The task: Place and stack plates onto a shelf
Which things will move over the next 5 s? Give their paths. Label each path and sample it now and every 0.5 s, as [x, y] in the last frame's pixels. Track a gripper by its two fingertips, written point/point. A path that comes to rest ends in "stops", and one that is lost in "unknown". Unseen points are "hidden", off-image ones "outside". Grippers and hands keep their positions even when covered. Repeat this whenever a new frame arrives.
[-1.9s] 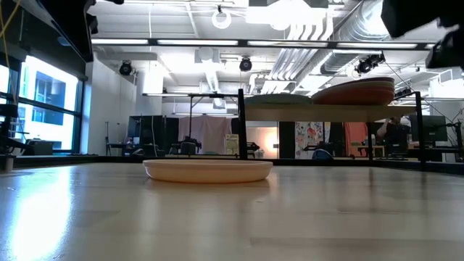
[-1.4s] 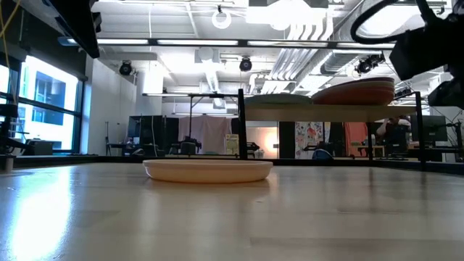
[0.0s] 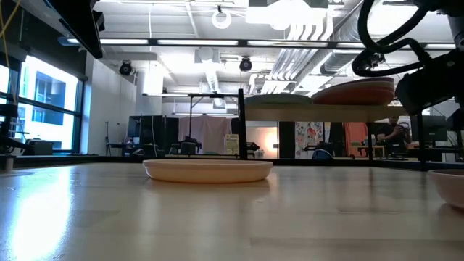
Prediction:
pink plate: [457, 188] [445, 161] [403, 101] [333, 55] [292, 54] [267, 51] [270, 37] [273, 30] [276, 59] [278, 82] [278, 91]
robot's left gripper: [100, 58]/[98, 52] [100, 58]/[98, 52] [112, 56]/[110, 52] [142, 57]/[141, 54] [158, 67]/[159, 66] [165, 70]/[167, 71] [161, 75]/[163, 75] stops
robot's right gripper: outside outside outside [366, 84]/[366, 84] [322, 74]/[322, 74] [299, 70]/[299, 70] [295, 57]/[295, 57] [295, 42]/[295, 42] [299, 60]/[299, 60] [298, 80]/[298, 80] [299, 90]/[299, 90]

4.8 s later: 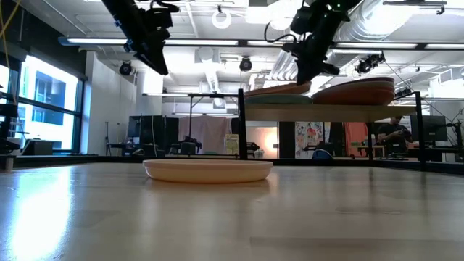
peach plate: [208, 171] [208, 171] [208, 171] [208, 171] [208, 171] [208, 171] [208, 171] [208, 171] [206, 171] [203, 171] [190, 172]
robot's left gripper: [163, 74]/[166, 74] [163, 74]/[166, 75] [164, 74]/[167, 74] [164, 74]/[167, 75] [169, 76]/[173, 74] [171, 101]/[175, 97] [169, 120]/[173, 117] [169, 124]/[173, 121] [160, 156]/[163, 156] [157, 172]/[160, 172] [160, 172]/[160, 173]
robot's right gripper: [298, 88]/[298, 88] [301, 91]/[301, 91] [300, 90]/[300, 91] [298, 89]/[301, 91] [287, 70]/[290, 74] [278, 56]/[281, 61] [275, 53]/[279, 58] [273, 46]/[278, 51] [276, 30]/[281, 36] [279, 22]/[284, 29] [279, 23]/[284, 29]

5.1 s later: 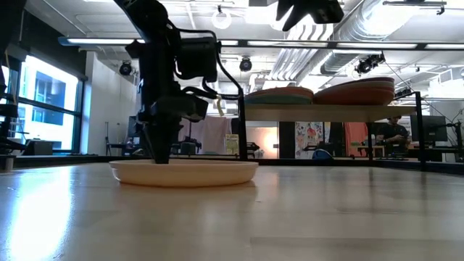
peach plate: [184, 173] [180, 152] [199, 94] [197, 95] [199, 95] [202, 94] [203, 93] [205, 92] [222, 73] [248, 51] [269, 59]
robot's left gripper: [160, 172]/[160, 172] [168, 143]/[168, 143] [177, 99]/[177, 99] [175, 98]/[175, 98] [178, 97]/[178, 97] [179, 97]/[179, 97] [178, 97]/[179, 96] [178, 92]/[182, 88] [183, 60]/[186, 54] [186, 47]/[189, 41] [187, 52]/[191, 47]
robot's right gripper: [280, 23]/[285, 30] [285, 31]/[291, 36] [271, 46]/[277, 51] [254, 73]/[260, 77] [249, 82]/[256, 86] [253, 86]/[253, 86] [252, 85]/[253, 85] [258, 87]/[258, 87] [263, 73]/[263, 73] [281, 49]/[281, 49] [297, 65]/[297, 65]

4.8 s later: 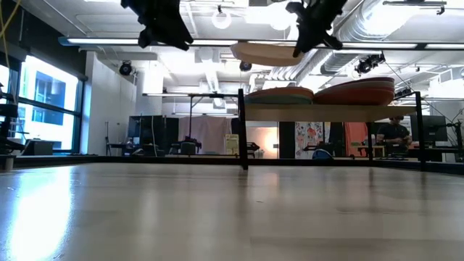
peach plate: [268, 54] [271, 67] [274, 80] [276, 85] [278, 89] stops
robot's left gripper: [188, 49]/[192, 44] [185, 57]/[189, 52] [183, 60]/[188, 56] [183, 60]/[187, 56] [183, 60]/[187, 56] [183, 60]/[187, 56] [176, 65]/[181, 62] [171, 70]/[175, 67] stops
robot's right gripper: [294, 57]/[294, 57] [300, 72]/[300, 72] [300, 82]/[300, 82] [303, 87]/[303, 87] [303, 88]/[304, 88] [301, 87]/[305, 89] [296, 81]/[299, 84] [298, 74]/[302, 78] [299, 75]/[303, 78] [299, 80]/[304, 83] [298, 85]/[303, 88]

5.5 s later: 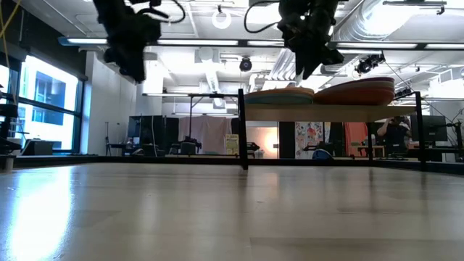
robot's left gripper: [142, 83]/[145, 80] [89, 86]/[88, 82] [45, 67]/[35, 60] outside outside outside outside outside outside outside outside
robot's right gripper: [299, 75]/[303, 78] [297, 63]/[302, 67] [300, 48]/[307, 52] [309, 25]/[317, 31] [297, 4]/[307, 13] [296, 13]/[305, 22] [296, 13]/[305, 22] [301, 8]/[310, 17] [300, 5]/[309, 14] stops

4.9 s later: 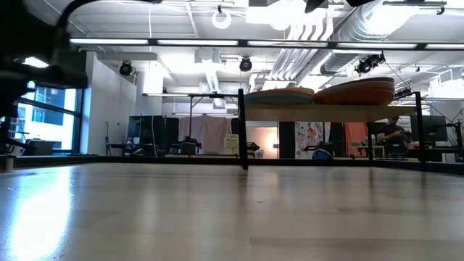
beige plate: hidden [52, 96] [94, 106] [150, 109] [193, 92] [211, 80] [202, 92] [198, 94] [203, 93] [211, 85] [215, 84]
robot's left gripper: outside [74, 109]/[74, 109] [124, 100]/[124, 100] [146, 106]/[146, 106] [170, 100]/[170, 100] [182, 94]/[182, 94] [173, 99]/[173, 99] [170, 100]/[170, 100] [175, 99]/[175, 99] [181, 96]/[181, 96] [185, 93]/[185, 93]
robot's right gripper: [297, 3]/[307, 13] [306, 14]/[316, 22] [293, 34]/[301, 41] [269, 50]/[275, 56] [248, 54]/[252, 59] [246, 58]/[249, 63] [248, 73]/[253, 77] [247, 74]/[252, 78] [240, 69]/[245, 74] [243, 72]/[248, 76] [245, 74]/[249, 77]

